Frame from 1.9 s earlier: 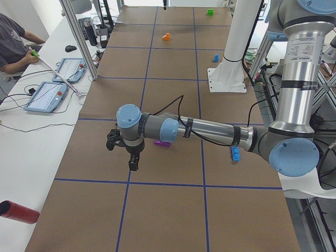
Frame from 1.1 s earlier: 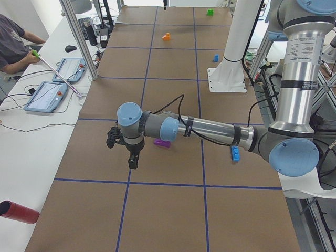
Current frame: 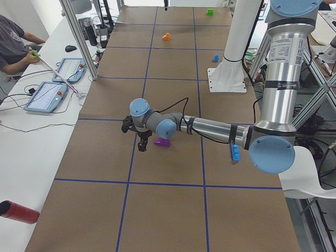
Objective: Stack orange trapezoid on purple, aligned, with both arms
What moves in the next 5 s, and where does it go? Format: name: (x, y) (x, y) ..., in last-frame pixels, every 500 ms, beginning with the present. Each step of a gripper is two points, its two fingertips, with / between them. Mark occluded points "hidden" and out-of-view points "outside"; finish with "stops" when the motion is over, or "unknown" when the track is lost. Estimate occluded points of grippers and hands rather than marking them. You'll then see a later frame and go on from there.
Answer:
purple trapezoid block: (162, 143) (162, 143) (162, 143) (162, 136) (161, 112) (160, 87) (161, 80) stops
left gripper: (141, 152)/(143, 149) (148, 150)/(150, 147) (155, 148)/(156, 145) (159, 140)/(161, 137) (159, 115)/(160, 112) (159, 90)/(159, 87) (160, 82)/(160, 80) (162, 78)/(162, 76) stops
right gripper: (166, 11)/(166, 9) (166, 12)/(166, 10) (167, 12)/(167, 11) (167, 13)/(167, 11) (167, 13)/(167, 12) (166, 14)/(166, 12) (166, 15)/(166, 13) (166, 15)/(166, 14) (166, 16)/(166, 15) stops

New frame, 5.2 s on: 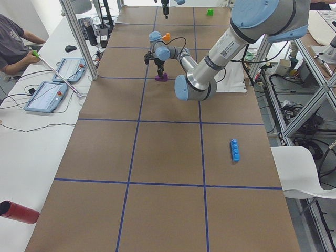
orange trapezoid block: (166, 37) (166, 37) (166, 37) (166, 37) (166, 37) (166, 38) (165, 43) (163, 51) (161, 60) (162, 64) (164, 67)
left gripper: (160, 77)/(161, 75) (157, 76)/(157, 74) (156, 76)/(157, 74) (156, 76)/(156, 73) (156, 76)/(156, 73) (156, 75)/(156, 73) (155, 81)/(155, 79) (153, 93)/(153, 90) (151, 104)/(152, 101) (151, 107)/(152, 104) (152, 109)/(153, 106)
right gripper: (166, 19)/(166, 17) (164, 28)/(164, 26) (164, 33)/(164, 31) (164, 37)/(164, 34) (165, 38)/(165, 36) (165, 39)/(165, 37) (164, 44)/(164, 42) (162, 52)/(162, 50) (159, 61)/(159, 58) (160, 65)/(161, 63) (163, 69)/(163, 66)

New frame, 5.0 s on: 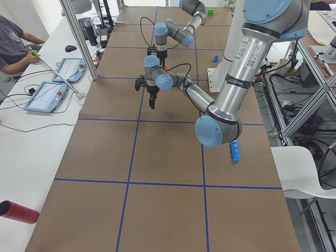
left gripper: (152, 109)/(153, 106) (152, 109)/(153, 106) (152, 109)/(153, 106) (152, 109)/(153, 106) (152, 109)/(153, 106) (152, 108)/(153, 105) (152, 108)/(153, 104) (150, 110)/(151, 107) (147, 117)/(148, 114) (143, 127)/(144, 124) (138, 144)/(139, 140)
right gripper: (163, 69)/(163, 67) (163, 71)/(163, 68) (163, 72)/(163, 69) (163, 73)/(163, 70) (163, 73)/(163, 71) (163, 73)/(163, 71) (162, 71)/(162, 69) (161, 62)/(161, 60) (158, 45)/(158, 43) (157, 30)/(157, 28) (159, 20)/(159, 18)

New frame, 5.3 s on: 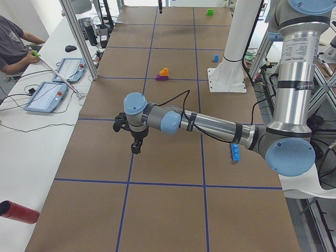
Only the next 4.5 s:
left gripper: (135, 154)/(136, 151) (137, 161)/(139, 157) (140, 168)/(141, 164) (142, 175)/(143, 171) (143, 181)/(144, 177) (144, 186)/(145, 182) (145, 187)/(145, 183) (145, 188)/(146, 184) (144, 187)/(144, 184) (141, 186)/(142, 182)
right gripper: (161, 14)/(161, 12) (162, 13)/(162, 11) (164, 12)/(164, 11) stops

